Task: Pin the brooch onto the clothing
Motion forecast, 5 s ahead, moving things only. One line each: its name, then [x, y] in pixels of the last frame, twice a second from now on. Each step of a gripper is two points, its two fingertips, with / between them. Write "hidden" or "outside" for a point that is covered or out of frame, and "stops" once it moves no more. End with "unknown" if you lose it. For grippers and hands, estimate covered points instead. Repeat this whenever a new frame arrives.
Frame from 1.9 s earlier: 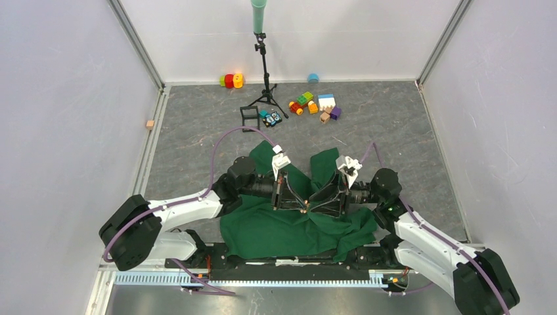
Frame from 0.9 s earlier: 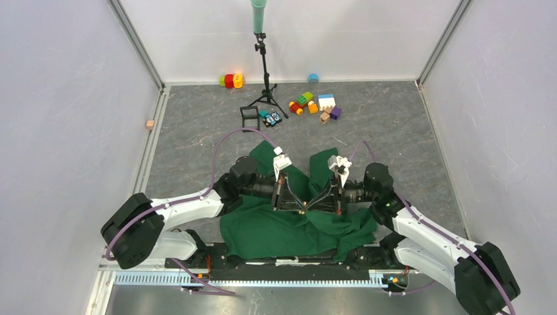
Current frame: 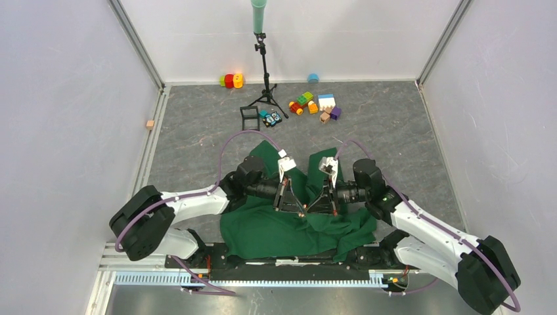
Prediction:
robot's right gripper: [306, 208]/[306, 208] [306, 206]/[306, 206] [307, 203]/[307, 203] [309, 191]/[314, 180] [309, 206]/[311, 186] [308, 210]/[308, 201] [307, 207]/[307, 207] stops

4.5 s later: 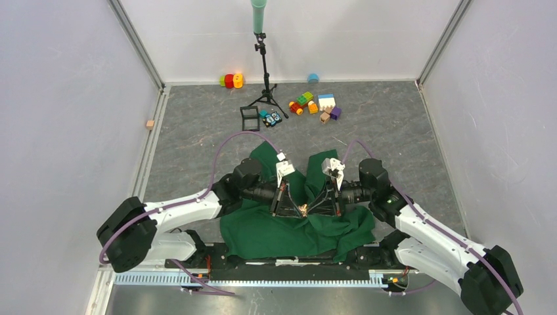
gold brooch: [304, 209] [306, 207] [306, 205] [306, 204] [305, 202] [304, 200] [302, 196] stops
robot's left gripper: [303, 216]/[303, 216] [306, 215]/[306, 215] [306, 212]/[306, 212] [306, 211]/[306, 211] [305, 212]/[305, 212] [305, 206]/[305, 206] [302, 202]/[302, 202] [303, 203]/[303, 203] [301, 202]/[301, 202] stops
robot's right gripper: [306, 211]/[306, 210] [305, 209]/[305, 206] [309, 217]/[307, 199] [310, 211]/[309, 204] [309, 211]/[309, 208] [309, 210]/[311, 197] [311, 201]/[311, 199] [308, 199]/[309, 197] [308, 202]/[308, 201] [305, 207]/[307, 202] [305, 209]/[309, 195]

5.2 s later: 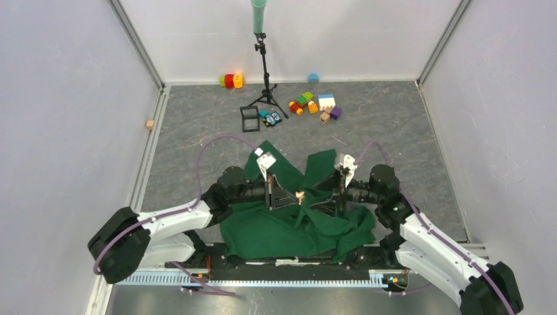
robot's left gripper: [298, 199]/[298, 199] [299, 205]/[299, 205] [299, 206]/[299, 206] [300, 207]/[300, 207] [300, 207]/[300, 207] [300, 208]/[300, 208] [300, 208]/[300, 208] [300, 204]/[300, 204] [299, 202]/[299, 202] [300, 201]/[300, 201] [284, 182]/[296, 186]
robot's right gripper: [309, 206]/[312, 189] [309, 210]/[307, 196] [307, 209]/[306, 202] [304, 210]/[303, 205] [302, 208]/[302, 207] [301, 208]/[301, 207] [300, 209]/[300, 208] [302, 203]/[302, 202] [303, 198]/[303, 198] [306, 201]/[307, 197] [311, 178]/[320, 169]

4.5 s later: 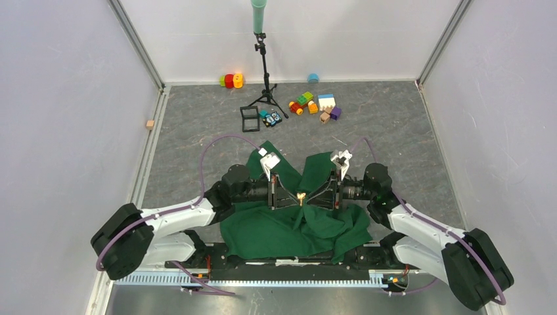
gold brooch: [300, 198] [295, 202] [291, 205] [291, 205] [290, 205] [290, 198] [298, 171] [302, 164] [312, 145] [317, 150] [318, 170]
green T-shirt: [292, 213] [291, 214] [291, 214] [291, 214] [291, 214] [291, 209] [290, 192] [290, 174] [302, 131] [309, 126] [305, 156]
robot's left gripper: [300, 201]/[300, 201] [283, 181]/[296, 185] [254, 155]/[276, 154] [254, 145]/[275, 147] [256, 149]/[275, 151] [255, 149]/[255, 149] [213, 149]/[213, 149] [214, 124]/[214, 124] [184, 82]/[184, 82] [134, 91]/[134, 91] [195, 96]/[195, 96]
robot's right gripper: [306, 201]/[307, 197] [311, 178]/[320, 168] [326, 165]/[343, 160] [322, 158]/[336, 154] [325, 160]/[335, 157] [339, 154]/[339, 154] [386, 132]/[386, 132] [395, 109]/[395, 109] [436, 47]/[436, 47] [511, 44]/[511, 44] [433, 54]/[433, 54]

